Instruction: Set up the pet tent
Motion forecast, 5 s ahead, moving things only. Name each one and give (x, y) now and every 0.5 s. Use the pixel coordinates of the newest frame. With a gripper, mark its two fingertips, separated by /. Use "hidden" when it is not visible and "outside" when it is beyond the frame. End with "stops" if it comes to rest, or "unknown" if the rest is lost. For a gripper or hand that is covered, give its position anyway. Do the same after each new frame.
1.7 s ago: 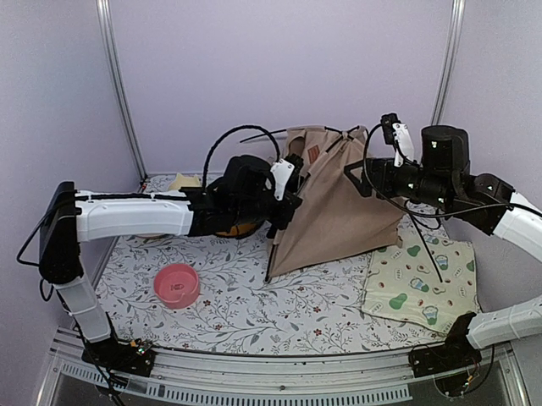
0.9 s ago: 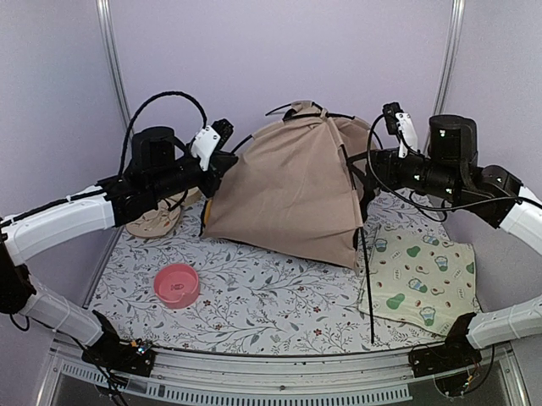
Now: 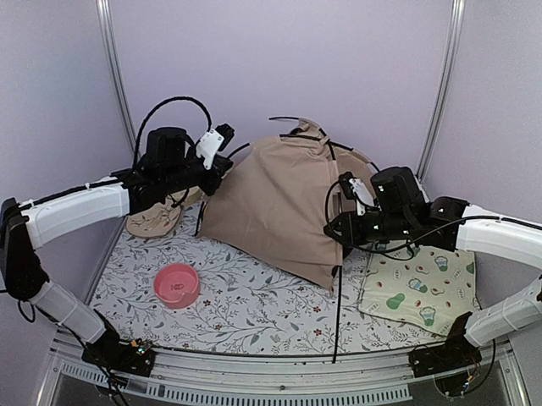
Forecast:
beige pet tent: (285, 200) (285, 197) (287, 191) (292, 176) (291, 173) (288, 174) stops
robot's left gripper: (228, 163)/(229, 163) (226, 162)/(227, 163) (220, 150)/(221, 150) (221, 139)/(221, 139) (220, 134)/(221, 135) (219, 134)/(220, 134) (216, 131)/(217, 132) stops
robot's right gripper: (324, 232)/(331, 231) (308, 255)/(319, 254) (292, 264)/(312, 260) (307, 262)/(331, 258) (321, 273)/(343, 269) (328, 280)/(341, 276) (320, 301)/(330, 296) (318, 307)/(328, 300) (305, 311)/(311, 306) (300, 310)/(306, 306) (297, 309)/(304, 303)

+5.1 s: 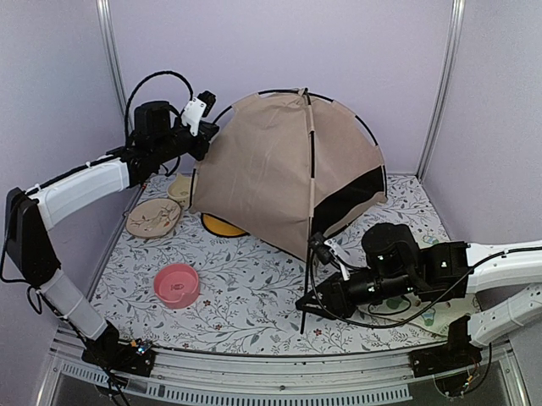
beige pet tent: (286, 171) (288, 166) (287, 166) (286, 166) (285, 166) (277, 160) (275, 149) (273, 139) (271, 131) stops
robot's left gripper: (215, 128)/(216, 128) (214, 128)/(214, 128) (212, 128)/(213, 129) (211, 128)/(211, 128) (211, 128)/(212, 129) (182, 129)/(201, 133) (204, 181)/(217, 187) (238, 238)/(251, 252) (246, 226)/(265, 244) (253, 204)/(275, 220) (261, 199)/(276, 209)
robot's right gripper: (296, 308)/(304, 302) (299, 298)/(303, 296) (289, 295)/(298, 290) (293, 301)/(300, 295) (296, 303)/(297, 302) (270, 289)/(270, 288) (254, 263)/(255, 262) (248, 239)/(248, 238) (243, 219)/(243, 219) (241, 212)/(241, 213) (241, 212)/(241, 212)

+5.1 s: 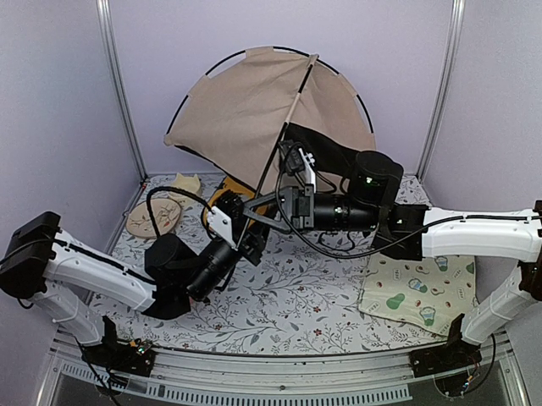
beige pet tent: (273, 128) (277, 125) (283, 134) (295, 165) (306, 167) stops
robot's left gripper: (263, 198)/(277, 208) (274, 200)/(274, 201) (266, 210)/(266, 210) (263, 228)/(263, 228) (260, 244)/(260, 244) (257, 241)/(257, 241) (257, 241)/(257, 241) (258, 237)/(258, 237) (260, 233)/(260, 233) (262, 233)/(262, 233) (259, 214)/(266, 219)
robot's right gripper: (242, 210)/(242, 210) (244, 204)/(244, 205) (266, 190)/(267, 191) (276, 190)/(277, 191) (278, 186)/(279, 186) (274, 188)/(275, 189) (271, 192)/(273, 193) (271, 193)/(272, 193) (270, 195)/(272, 195) (271, 201)/(272, 201) (272, 209)/(273, 209)

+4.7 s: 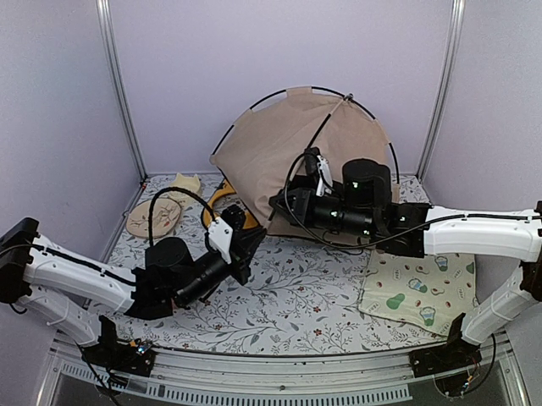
beige pet tent: (306, 167) (306, 170) (302, 181) (301, 185) (301, 187) (298, 189) (299, 185) (303, 179) (294, 164) stops
robot's left gripper: (263, 229)/(266, 231) (259, 218)/(266, 223) (267, 216)/(273, 221) (270, 224)/(276, 229) (276, 226)/(283, 230) (276, 220)/(277, 220) (249, 189)/(250, 189) (227, 168)/(228, 169) (216, 152)/(216, 153) stops
robot's right gripper: (272, 202)/(273, 202) (271, 211)/(273, 211) (267, 206)/(273, 207) (262, 208)/(278, 209) (260, 211)/(282, 213) (268, 203)/(291, 206) (323, 164)/(347, 167) (361, 155)/(387, 156) (366, 166)/(392, 164) (362, 179)/(384, 176) (355, 190)/(370, 187)

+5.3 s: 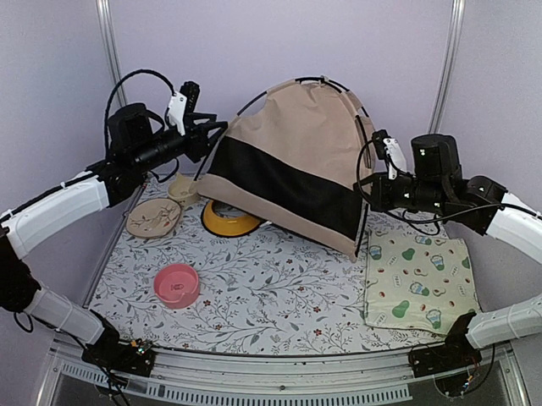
beige pet tent: (292, 167) (311, 159) (314, 163) (297, 158) (293, 155) (291, 150) (295, 143) (299, 159) (289, 147) (282, 144) (282, 141)
robot's left gripper: (216, 119)/(226, 126) (235, 121)/(252, 132) (281, 201)/(294, 211) (275, 210)/(290, 218) (278, 211)/(279, 211) (248, 182)/(249, 183) (221, 152)/(222, 152) (207, 144)/(208, 145) (200, 138)/(200, 139) stops
robot's right gripper: (355, 186)/(357, 186) (338, 185)/(339, 185) (297, 176)/(298, 176) (282, 175)/(284, 176) (276, 173)/(284, 175) (318, 144)/(343, 142) (380, 147)/(406, 146) (385, 198)/(408, 199) (360, 250)/(374, 248) (362, 254)/(375, 253) (369, 250)/(375, 250)

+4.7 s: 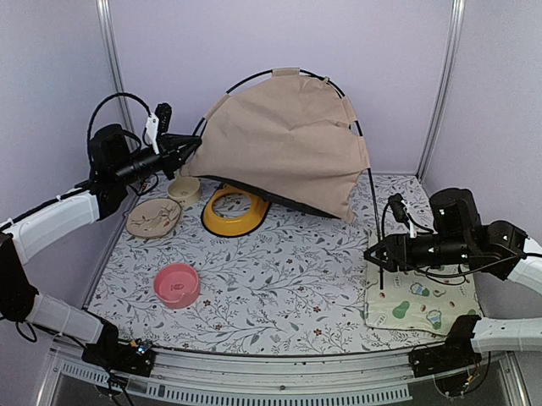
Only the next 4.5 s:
beige pet tent: (281, 144) (283, 139) (293, 136) (308, 148) (309, 163) (306, 155) (297, 153) (293, 151) (292, 153) (292, 157)
robot's left gripper: (199, 140)/(199, 140) (199, 138)/(199, 138) (210, 118)/(210, 119) (213, 120)/(228, 125) (215, 149)/(232, 154) (261, 190)/(276, 197) (244, 200)/(258, 206) (247, 209)/(260, 216) (250, 214)/(263, 222) (251, 217)/(263, 226)
robot's right gripper: (364, 256)/(376, 255) (370, 249)/(371, 249) (384, 216)/(385, 216) (358, 234)/(358, 233) (327, 228)/(328, 228) (329, 200)/(330, 200) (307, 198)/(308, 198) (291, 191)/(292, 191) (289, 199)/(290, 199) (292, 211)/(293, 212)

